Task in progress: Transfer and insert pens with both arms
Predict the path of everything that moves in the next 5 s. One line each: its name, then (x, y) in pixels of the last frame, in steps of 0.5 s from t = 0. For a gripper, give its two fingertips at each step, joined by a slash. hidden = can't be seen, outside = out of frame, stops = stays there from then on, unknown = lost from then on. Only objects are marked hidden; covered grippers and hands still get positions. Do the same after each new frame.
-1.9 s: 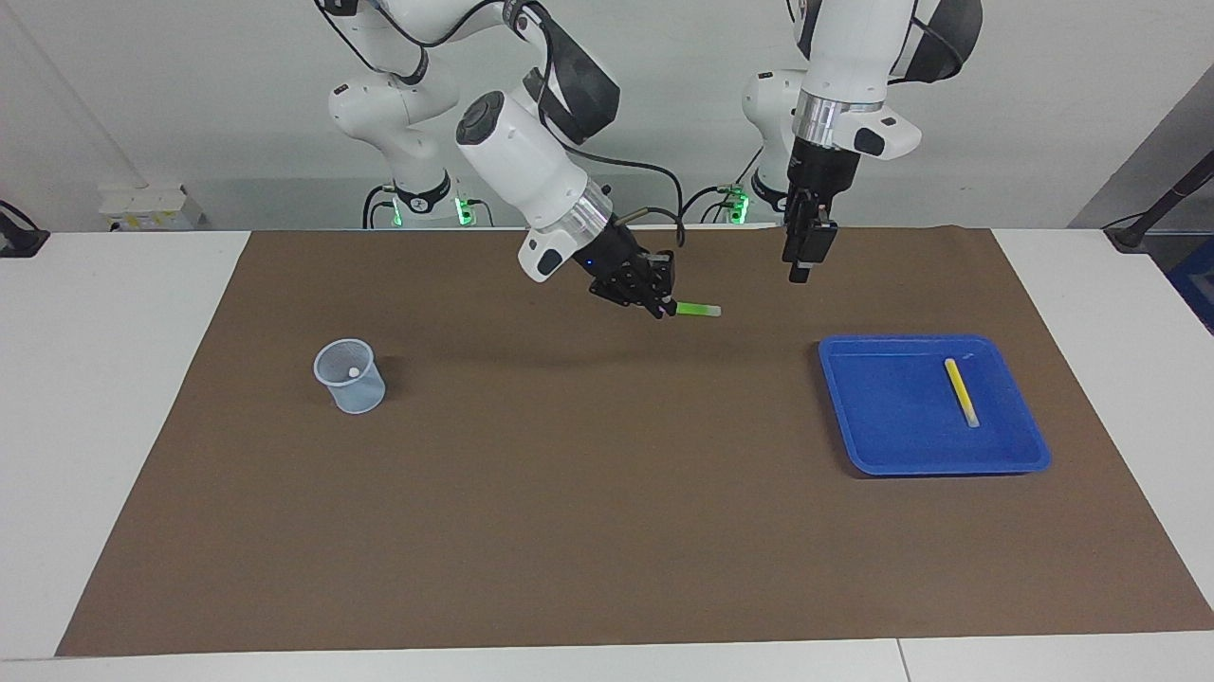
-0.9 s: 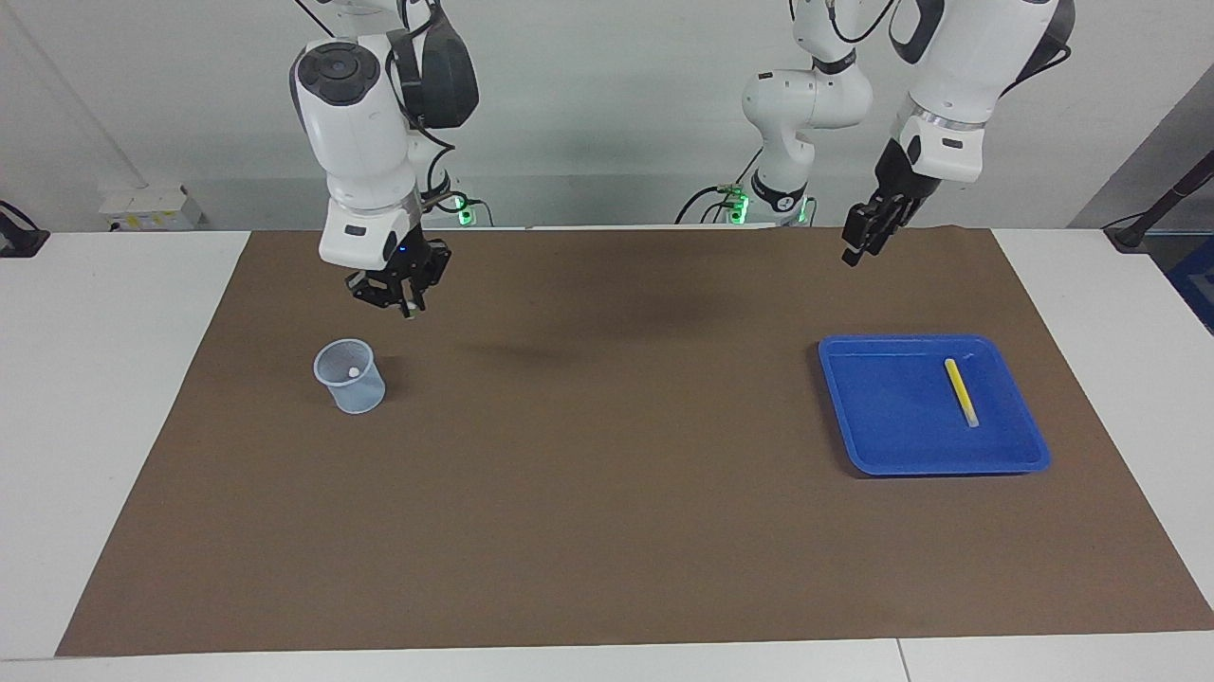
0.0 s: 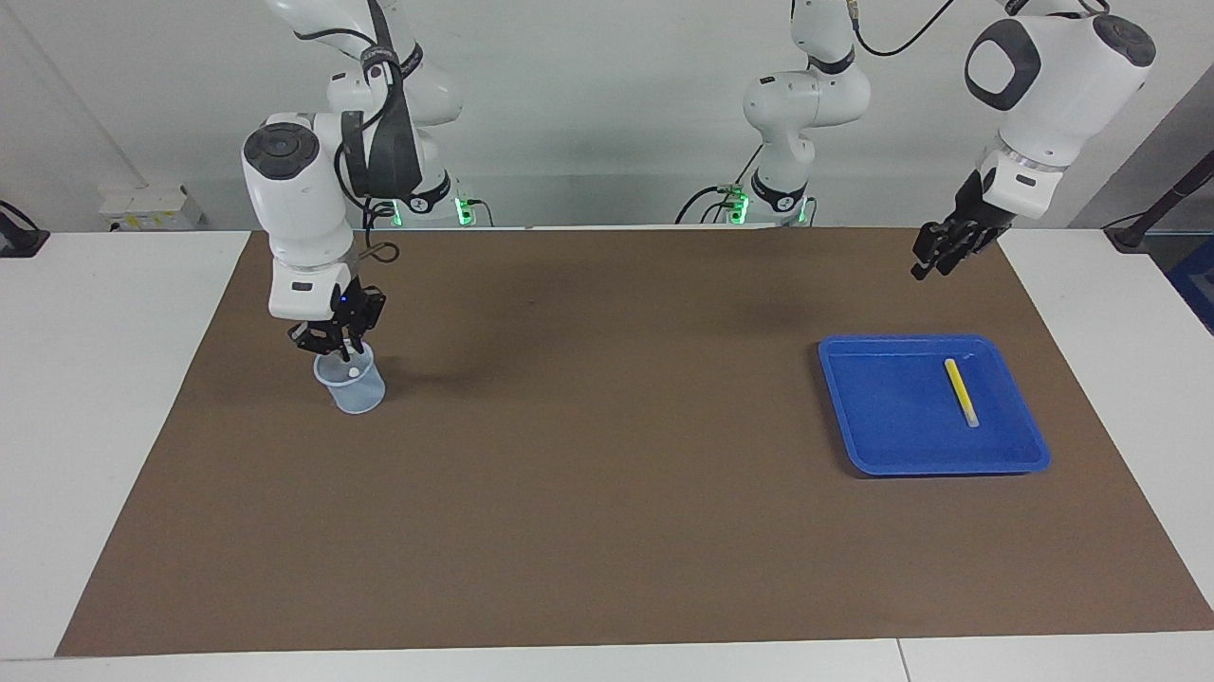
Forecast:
green pen: (343, 350) (353, 372) (353, 386) stops
robot's left gripper: (919, 275)/(943, 270) (935, 320)/(959, 317) (947, 354)/(971, 351) (959, 381)/(984, 380) (963, 389)/(990, 390) (967, 396)/(992, 396) (963, 401)/(989, 401) (961, 403)/(982, 403) (968, 404)/(976, 404) (966, 404)/(974, 403) (964, 386)/(971, 383)
robot's right gripper: (346, 358)/(357, 352) (332, 363)/(365, 345) (353, 361)/(406, 329) (414, 348)/(468, 321) (463, 329)/(518, 311) (509, 313)/(562, 303) (529, 307)/(580, 300) (554, 302)/(602, 299) stops

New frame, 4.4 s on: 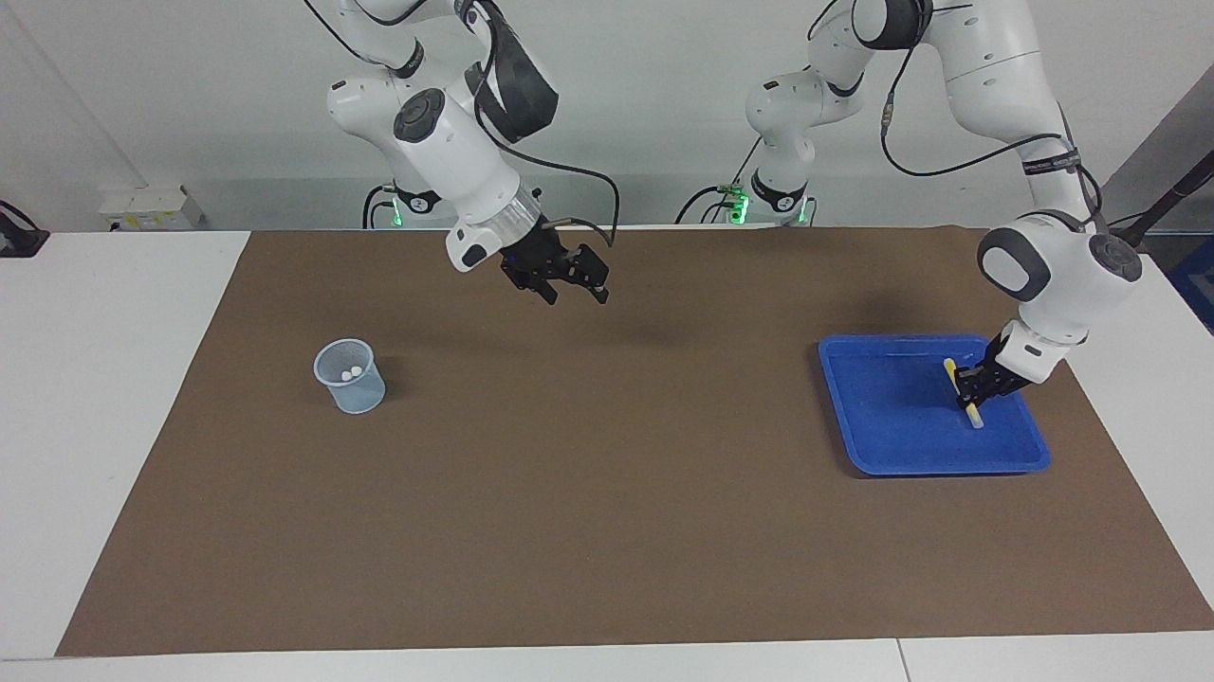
yellow pen: (964, 392) (959, 376) (951, 344) (918, 314) (860, 291) (819, 277) (792, 266) (784, 260) stops
robot's left gripper: (966, 405)/(974, 404) (964, 389)/(972, 387) (965, 361)/(969, 357) (943, 322)/(942, 317) (867, 301)/(867, 294) (826, 287)/(825, 281) (806, 277)/(805, 271) (799, 271)/(798, 265) stops
robot's right gripper: (557, 301)/(604, 300) (557, 301)/(604, 300) (557, 301)/(604, 300) (557, 301)/(604, 300) (569, 292)/(615, 289) (615, 280)/(658, 274) (676, 264)/(718, 255) (720, 245)/(762, 233) (725, 250)/(762, 240) (736, 246)/(766, 238) (746, 247)/(763, 243)

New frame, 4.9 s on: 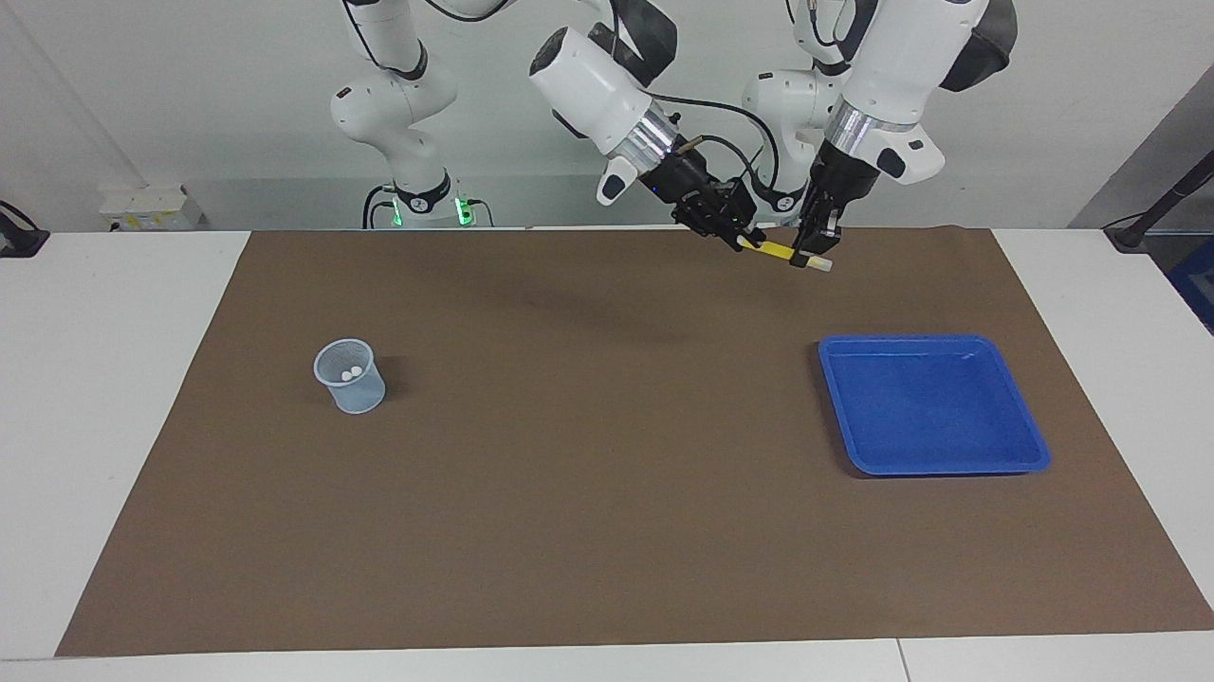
yellow pen: (783, 252) (785, 250) (785, 250) (784, 252) (771, 260) (747, 268) (657, 294) (521, 300) (368, 306) (342, 340) (358, 366)
robot's left gripper: (798, 264)/(797, 257) (800, 263)/(799, 256) (800, 262)/(799, 256) (800, 262)/(799, 255) (792, 262)/(791, 248) (792, 263)/(792, 246) (816, 251)/(828, 239) (878, 241)/(909, 232) (925, 233)/(970, 224) (948, 228)/(997, 217) (947, 235)/(999, 224)
robot's right gripper: (745, 247)/(764, 242) (749, 249)/(759, 247) (749, 249)/(759, 247) (749, 249)/(759, 247) (751, 250)/(759, 248) (733, 262)/(742, 259) (648, 298)/(659, 295) (508, 301)/(518, 297) (356, 303)/(367, 297) (340, 335)/(350, 328) (332, 338)/(360, 321)

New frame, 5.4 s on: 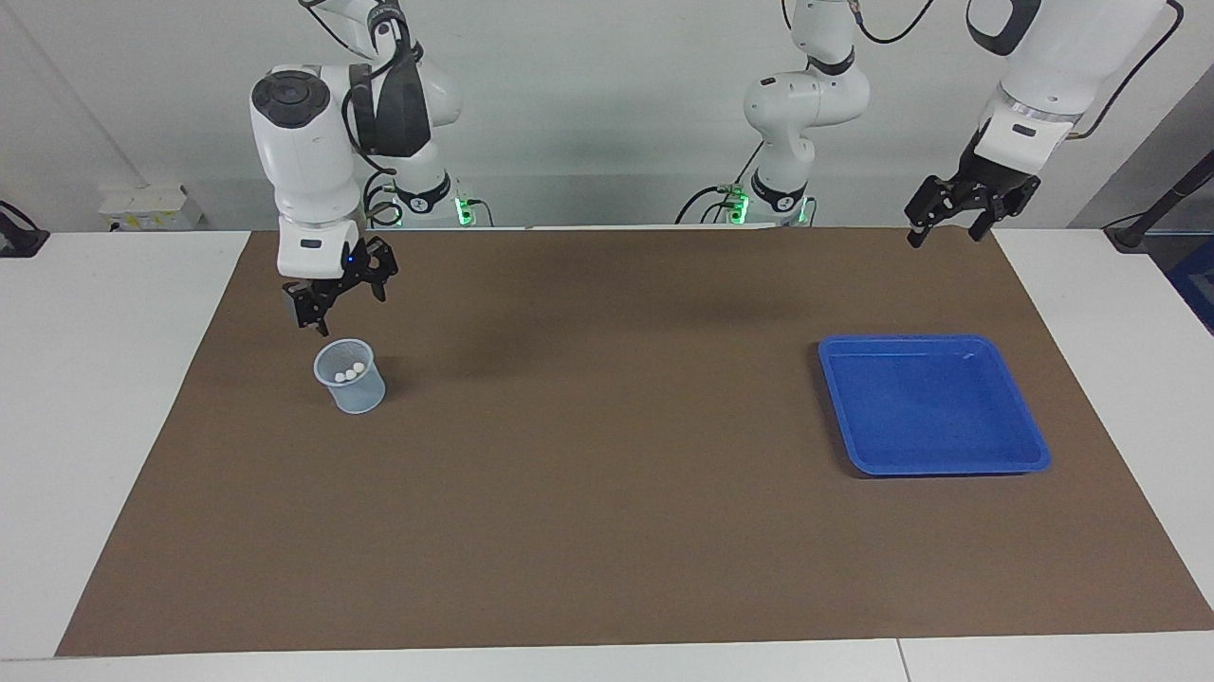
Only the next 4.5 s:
robot's left gripper: (918, 242)/(975, 235) (923, 255)/(982, 250) (939, 266)/(1002, 257) (940, 266)/(1003, 257) (931, 266)/(992, 260) stops
robot's right gripper: (326, 332)/(379, 300) (349, 327)/(403, 296) (326, 293)/(389, 270) (312, 293)/(381, 276) (307, 277)/(376, 263) (304, 291)/(372, 277) (302, 293)/(371, 280) (289, 294)/(358, 281) (272, 290)/(342, 280) (242, 273)/(315, 265)

